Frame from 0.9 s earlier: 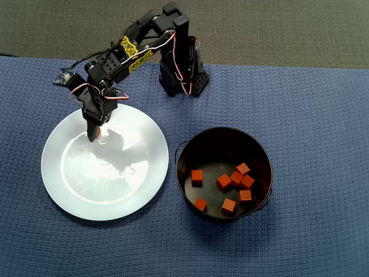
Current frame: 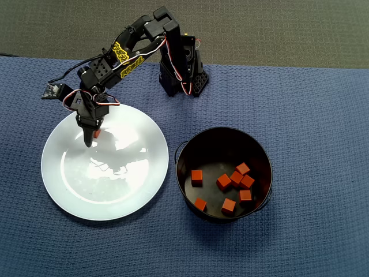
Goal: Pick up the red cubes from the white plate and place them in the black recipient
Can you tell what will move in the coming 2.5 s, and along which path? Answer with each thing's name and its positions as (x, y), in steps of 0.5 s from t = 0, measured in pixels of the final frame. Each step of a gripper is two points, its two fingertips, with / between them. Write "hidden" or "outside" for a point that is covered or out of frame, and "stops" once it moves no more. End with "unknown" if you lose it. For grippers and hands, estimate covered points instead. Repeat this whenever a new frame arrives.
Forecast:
red cube: (95, 133) (95, 133) (135, 141) (206, 165) (211, 169) (210, 168)
gripper: (96, 130)/(91, 141) (92, 129)/(91, 130) (137, 144)/(136, 146) (212, 142)/(215, 151) (166, 128)/(165, 135) (170, 125)/(169, 130)

